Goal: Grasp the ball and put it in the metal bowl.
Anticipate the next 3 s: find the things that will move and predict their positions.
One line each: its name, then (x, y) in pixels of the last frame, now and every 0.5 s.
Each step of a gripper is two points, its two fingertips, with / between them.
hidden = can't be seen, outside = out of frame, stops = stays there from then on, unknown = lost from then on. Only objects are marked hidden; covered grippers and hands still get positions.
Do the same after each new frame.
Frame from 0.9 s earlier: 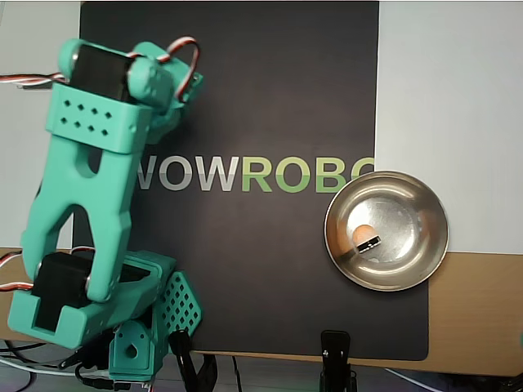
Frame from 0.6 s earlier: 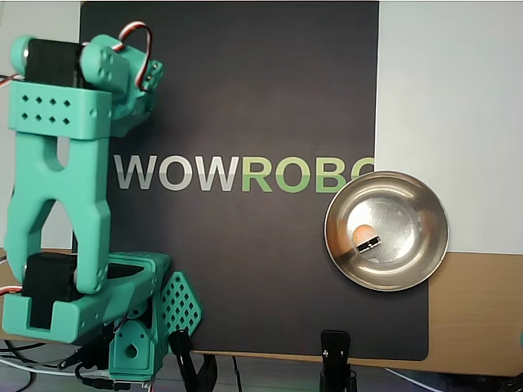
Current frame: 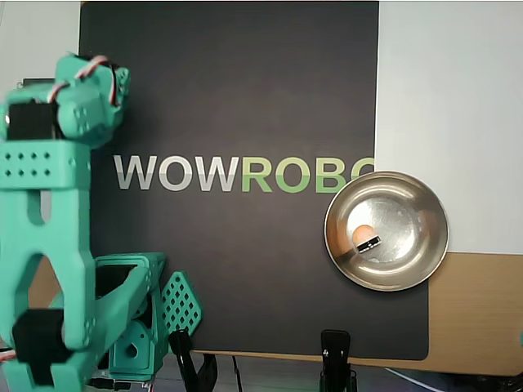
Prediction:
teal robot gripper: (105, 100)/(101, 98) (111, 100)/(106, 98) (129, 109)/(126, 108) (139, 121)/(135, 119) (145, 128)/(141, 126) stops

